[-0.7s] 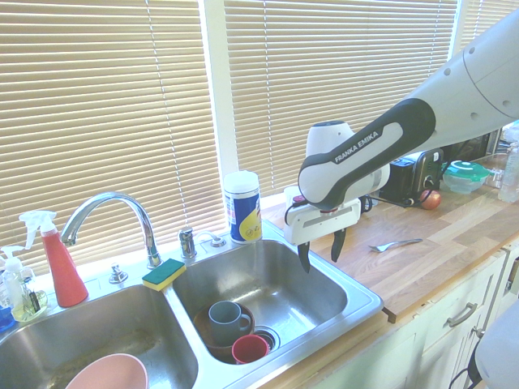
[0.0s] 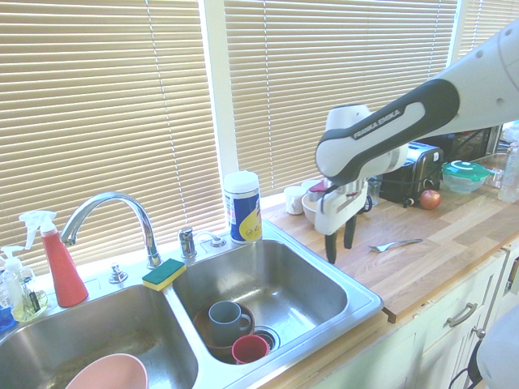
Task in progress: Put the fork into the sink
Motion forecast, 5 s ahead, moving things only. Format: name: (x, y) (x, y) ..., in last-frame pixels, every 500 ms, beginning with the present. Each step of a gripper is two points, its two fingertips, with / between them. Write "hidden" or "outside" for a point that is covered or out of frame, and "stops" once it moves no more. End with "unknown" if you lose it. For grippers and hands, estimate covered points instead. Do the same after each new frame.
silver fork: (395, 245) (395, 245) (395, 245) (395, 245) (395, 245) (395, 245) (397, 247) (399, 243) (379, 235) (325, 243) (280, 277)
robot gripper: (332, 263)/(348, 248) (360, 257)/(363, 243) (388, 252)/(378, 237) (399, 250)/(385, 236) (399, 251)/(388, 238) (398, 249)/(392, 242) (396, 248)/(394, 246) (396, 243)/(395, 241) (374, 234)/(374, 232) (319, 240)/(320, 238) (275, 271)/(278, 270)

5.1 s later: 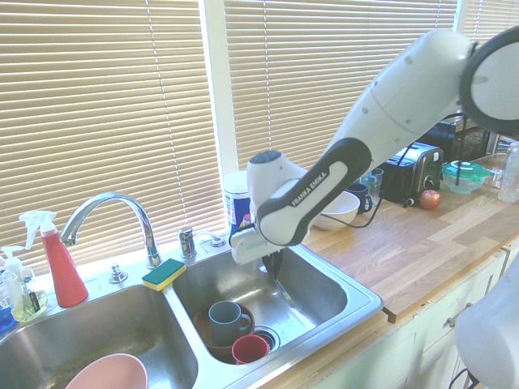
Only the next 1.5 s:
silver fork: (278, 286) (277, 321) (275, 329) (273, 332)
robot gripper: (273, 280)/(276, 279) (272, 315)/(274, 315) (270, 324)/(274, 323) (269, 329)/(274, 327)

